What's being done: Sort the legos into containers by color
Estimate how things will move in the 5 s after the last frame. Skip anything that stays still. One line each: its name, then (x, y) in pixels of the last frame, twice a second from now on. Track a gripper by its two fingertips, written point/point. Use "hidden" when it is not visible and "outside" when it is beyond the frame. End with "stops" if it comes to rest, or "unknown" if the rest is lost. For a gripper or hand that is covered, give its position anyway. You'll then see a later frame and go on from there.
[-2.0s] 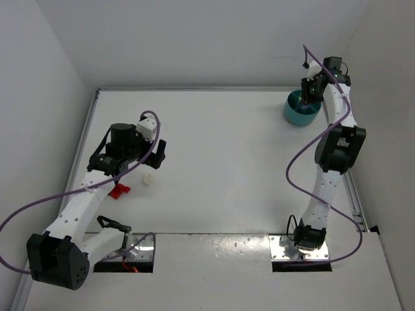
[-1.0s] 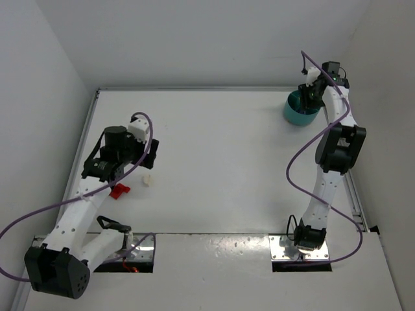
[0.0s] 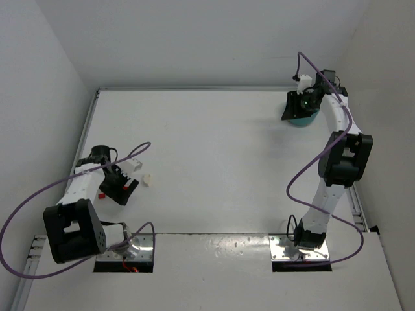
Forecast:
large red lego: hidden (117, 191) (127, 183) (159, 164) (176, 154) hidden (184, 146) (250, 104) (280, 99) (288, 99) (292, 102)
robot's left gripper: (111, 193)/(125, 204) (113, 189)/(123, 196) (124, 171)/(130, 176) (169, 157)/(173, 163) (174, 154)/(179, 160) (175, 152)/(179, 158) (169, 147)/(183, 162) (157, 141)/(174, 155) (155, 144)/(173, 157) stops
robot's right gripper: (283, 118)/(290, 118) (282, 122)/(289, 121) (266, 129)/(271, 129) (213, 133)/(216, 137) (184, 139)/(187, 144) (175, 151)/(178, 154) (179, 151)/(180, 153) (249, 99)/(251, 99) (281, 100)/(284, 100) (289, 97)/(292, 98) (292, 99)/(295, 100)

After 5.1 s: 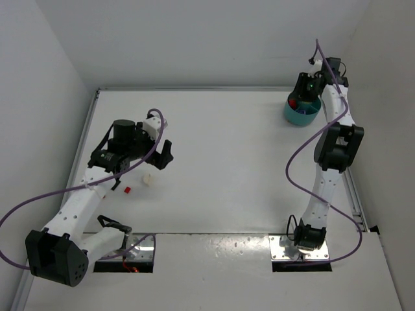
small red lego: (127, 190) (127, 190) hidden hidden hidden hidden hidden hidden (150, 135) (152, 135) (156, 141)
robot's left gripper: (155, 144)/(173, 157) (145, 163)/(159, 176) (124, 186)/(136, 198) (122, 183)/(132, 192) (127, 187)/(133, 192) (125, 188)/(131, 192) (129, 189)/(131, 191) (142, 148)/(145, 150) (149, 132)/(151, 131) (151, 131)/(152, 128) (155, 140)/(156, 137)
robot's right gripper: (290, 98)/(298, 100) (286, 91)/(294, 93) (265, 112)/(272, 114) (265, 112)/(271, 114) (265, 112)/(271, 114) (263, 112)/(269, 114) (260, 115)/(265, 118) (224, 131)/(227, 133) (217, 117)/(223, 112) (171, 136)/(176, 134) (160, 134)/(166, 134)

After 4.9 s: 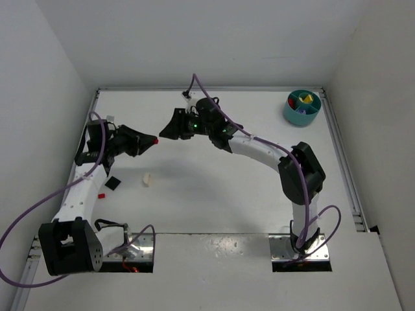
small red lego: (156, 141) (156, 141) (157, 141) hidden (175, 132) hidden hidden hidden hidden hidden hidden
robot's left gripper: (155, 140)/(156, 137) (156, 139)/(156, 136) (158, 140)/(158, 137) (158, 142)/(158, 139) (144, 133)/(155, 117) (133, 119)/(152, 115) (132, 121)/(151, 118) (132, 121)/(151, 118) (132, 122)/(151, 118) (131, 123)/(150, 120) (109, 136)/(133, 139)
robot's right gripper: (160, 134)/(166, 134) (157, 142)/(163, 141) (155, 144)/(160, 143) (157, 144)/(158, 144) (196, 125)/(198, 124) (278, 102)/(279, 102) (293, 104)/(294, 103) (297, 104)/(299, 103) (297, 101)/(299, 101) (293, 101)/(300, 100) (286, 101)/(293, 99)

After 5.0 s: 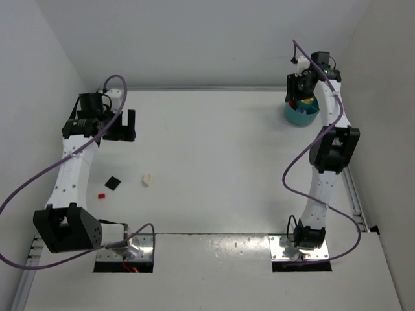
small red lego: (102, 196) (102, 196) hidden hidden hidden hidden (113, 158) (159, 146) (187, 135) (187, 132) (190, 136)
robot's left gripper: (111, 133)/(135, 135) (94, 186)/(111, 199) (99, 192)/(105, 203) (100, 190)/(104, 200) (100, 192)/(103, 201) (101, 196)/(102, 199) (112, 158)/(113, 161) (162, 147)/(164, 150) (186, 135)/(188, 137) stops
robot's right gripper: (286, 101)/(294, 100) (274, 112)/(281, 110) (265, 124)/(272, 121) (263, 125)/(269, 121) (262, 125)/(268, 121) (261, 125)/(267, 120) (237, 129)/(242, 126) (217, 127)/(220, 126) (195, 135)/(199, 135) (189, 137)/(193, 137) (188, 134)/(192, 135)

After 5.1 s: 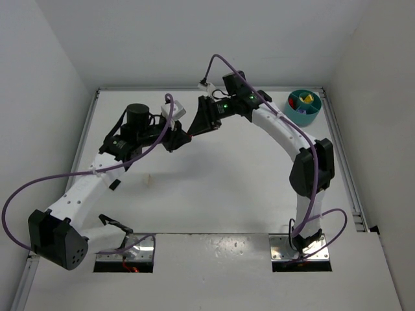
small red lego: (190, 137) (192, 137) (191, 139) (219, 119) (268, 88) (290, 95) hidden hidden hidden hidden hidden
robot's left gripper: (189, 136)/(191, 138) (192, 138)/(193, 141) (190, 138)/(192, 141) (182, 129)/(195, 145) (159, 124)/(178, 136) (152, 127)/(172, 138) (152, 128)/(173, 138) (150, 129)/(171, 138) (130, 143)/(150, 152) (131, 172)/(146, 181) (141, 178)/(150, 183)
robot's right gripper: (188, 133)/(192, 134) (188, 133)/(191, 134) (189, 137)/(191, 138) (193, 138)/(194, 138) (270, 84)/(271, 84) (290, 95)/(291, 95) (295, 93)/(296, 93) (293, 95)/(298, 95) (282, 93)/(289, 92) (260, 102)/(267, 100) (257, 104)/(264, 103)

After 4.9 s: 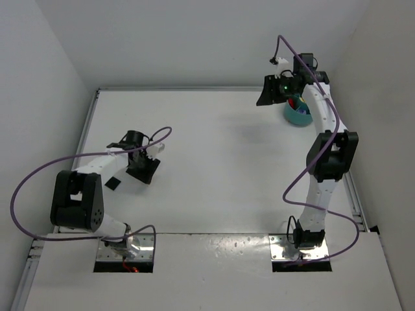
cream lego: hidden (160, 159) (182, 147) (188, 151) (189, 153) (199, 136) (210, 119) hidden hidden hidden hidden
robot's left gripper: (141, 177)/(150, 183) (151, 173)/(154, 175) (181, 146)/(183, 150) (190, 153)/(191, 156) (190, 152)/(191, 156) (186, 146)/(193, 159) (174, 138)/(185, 150) (169, 139)/(183, 149) (167, 141)/(181, 151) stops
robot's right gripper: (257, 104)/(264, 103) (249, 117)/(255, 117) (214, 141)/(215, 137) (195, 148)/(196, 141) (192, 151)/(192, 147) (193, 148)/(193, 145) (251, 85)/(254, 83) (292, 78)/(297, 77) (297, 79)/(302, 78) (298, 84)/(302, 82) (299, 87)/(303, 85)

